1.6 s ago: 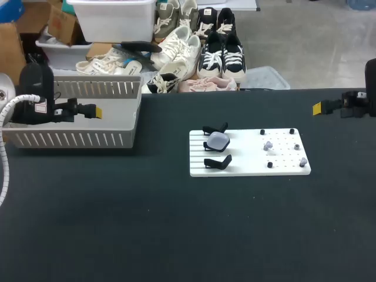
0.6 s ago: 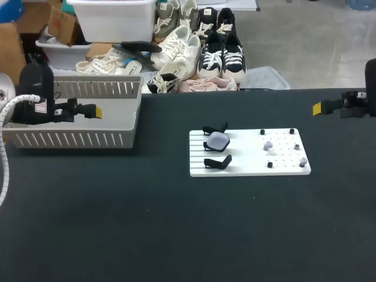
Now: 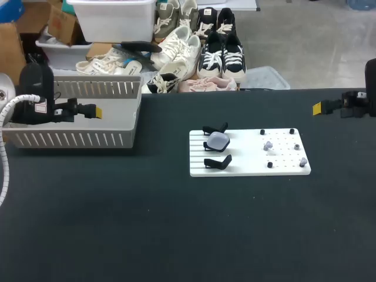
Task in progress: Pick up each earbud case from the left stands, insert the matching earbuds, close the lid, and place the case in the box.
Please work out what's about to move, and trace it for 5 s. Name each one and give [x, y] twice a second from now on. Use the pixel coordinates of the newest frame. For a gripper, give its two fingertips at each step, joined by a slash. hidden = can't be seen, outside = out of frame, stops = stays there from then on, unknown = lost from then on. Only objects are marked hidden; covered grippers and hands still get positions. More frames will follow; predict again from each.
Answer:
robot's left gripper: [73, 118]/[100, 114] [93, 99]/[118, 105] [126, 86]/[142, 104] [156, 99]/[161, 123] [176, 112]/[179, 136] [195, 122]/[195, 140] [202, 129]/[202, 148] [206, 135]/[206, 150] [210, 136]/[210, 150] [211, 137]/[212, 147] [213, 137]/[213, 146]

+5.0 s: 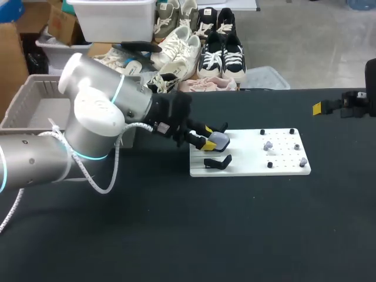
lavender earbud case: [218, 140] [218, 140] [218, 139] [219, 130] [220, 122] [220, 121] [222, 122] [225, 125] [228, 126] [233, 127] [235, 128]
robot's left gripper: [213, 137]/[213, 146] [214, 138]/[214, 148] [214, 139]/[214, 145] [214, 122]/[214, 128] [218, 119]/[217, 126] [216, 120]/[217, 128] [216, 120]/[217, 128] [218, 123]/[219, 131] [227, 126]/[227, 134] [231, 126]/[231, 133] [234, 127]/[234, 135]
robot's right gripper: [315, 111]/[341, 113] [315, 111]/[341, 113] [315, 111]/[341, 113] [315, 111]/[341, 113] [315, 111]/[341, 113] [315, 111]/[341, 113] [315, 111]/[341, 113] [315, 111]/[341, 113] [315, 111]/[341, 113] [298, 113]/[322, 109] [281, 125]/[304, 115]

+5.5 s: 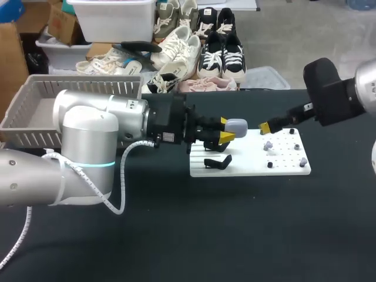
robot's right gripper: [262, 129]/[286, 120] [250, 133]/[275, 123] [244, 137]/[269, 126] [240, 135]/[266, 125] [239, 133]/[266, 123] [239, 129]/[266, 120] [251, 111]/[278, 99] [290, 139]/[319, 121] [300, 157]/[328, 142] [296, 164]/[319, 152] [299, 164]/[314, 157]

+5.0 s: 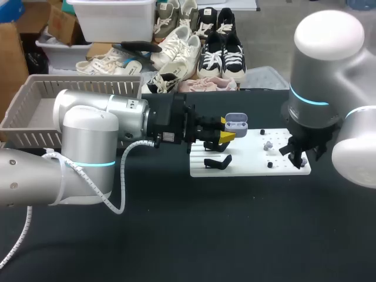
lavender earbud: [303, 162] [303, 162] [303, 162] [303, 162] [303, 161] [304, 160] [305, 159] [306, 157] [309, 155] [312, 150] [312, 146]
robot's right gripper: [299, 164]/[314, 157] [299, 165]/[312, 159] [301, 165]/[312, 160] [301, 165]/[311, 161] [301, 165]/[310, 161] [303, 164]/[308, 161] [303, 163]/[309, 161] [307, 157]/[312, 154] [307, 155]/[312, 153] [311, 152]/[317, 150] [309, 145]/[315, 145]

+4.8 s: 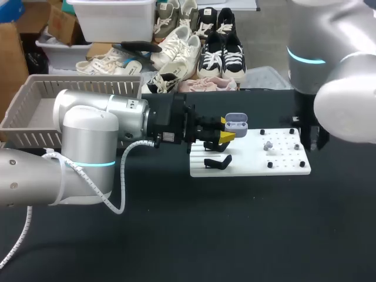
lavender earbud: [313, 147] [310, 144] [305, 145] [303, 145] [301, 119] [273, 97] [258, 106] [243, 115] [242, 117] [237, 118] [237, 119]
robot's right gripper: [311, 147]/[318, 147] [308, 144]/[315, 144] [304, 144]/[311, 145] [302, 144]/[308, 145] [300, 118]/[306, 120] [271, 98]/[278, 99] [251, 107]/[258, 108] [242, 116]/[248, 117] [242, 118]/[249, 119] [237, 118]/[243, 119] [236, 119]/[243, 120]

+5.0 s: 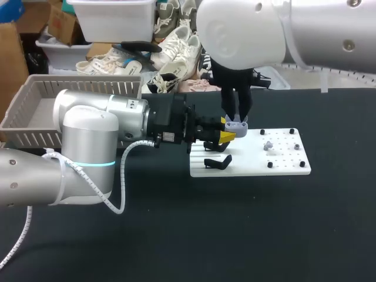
robot's right gripper: [236, 119]/[243, 120] [239, 119]/[245, 120] [239, 122]/[245, 123] [240, 123]/[246, 124] [240, 125]/[246, 126] [236, 119]/[249, 121] [257, 102]/[274, 106] [278, 104]/[296, 107] [285, 110]/[306, 112] [282, 124]/[306, 130] [274, 130]/[293, 136]

